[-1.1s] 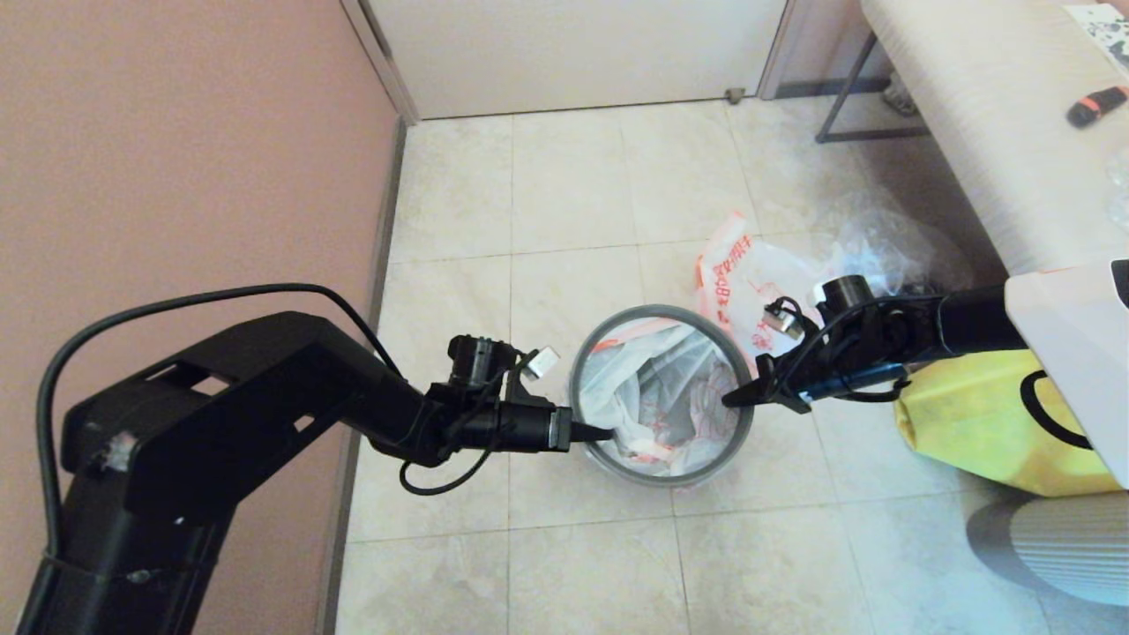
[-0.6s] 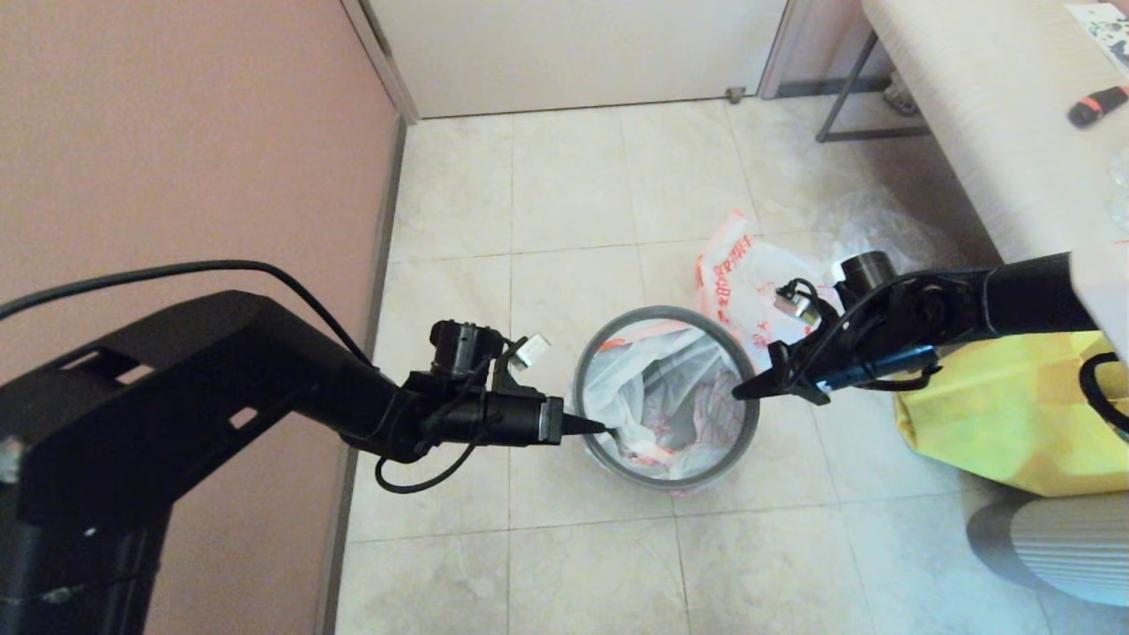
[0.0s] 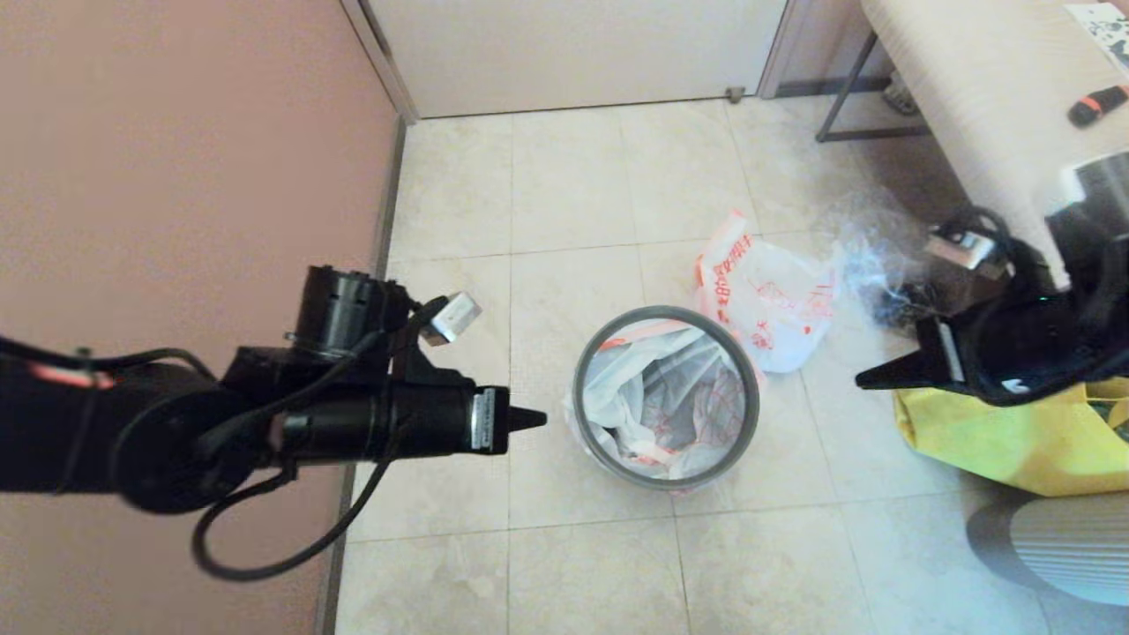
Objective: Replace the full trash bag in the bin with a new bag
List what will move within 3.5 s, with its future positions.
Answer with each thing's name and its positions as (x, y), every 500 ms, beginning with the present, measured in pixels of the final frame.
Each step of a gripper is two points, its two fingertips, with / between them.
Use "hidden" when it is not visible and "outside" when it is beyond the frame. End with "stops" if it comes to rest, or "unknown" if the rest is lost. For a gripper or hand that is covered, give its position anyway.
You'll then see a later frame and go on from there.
robot's left gripper: (544, 419)/(545, 419) (383, 483)/(384, 484) (200, 496)/(202, 497) outside outside outside stops
robot's right gripper: (860, 379)/(861, 379) (1123, 441)/(1124, 441) outside outside outside outside outside outside

